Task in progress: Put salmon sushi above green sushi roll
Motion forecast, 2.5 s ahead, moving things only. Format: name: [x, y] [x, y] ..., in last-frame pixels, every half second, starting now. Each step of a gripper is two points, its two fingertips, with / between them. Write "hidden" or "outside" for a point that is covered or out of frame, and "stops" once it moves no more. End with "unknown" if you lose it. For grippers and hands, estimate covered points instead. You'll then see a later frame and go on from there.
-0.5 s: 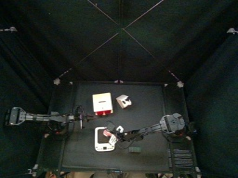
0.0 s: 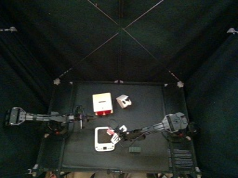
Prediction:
salmon sushi: [110, 132] [118, 130] [130, 130] [137, 130] [138, 130] [139, 130]
right gripper: [109, 134]/[112, 130] [116, 132]/[120, 128] [127, 131]/[132, 128] [134, 130]/[140, 129] [136, 130]/[141, 130] [136, 130]/[142, 130]

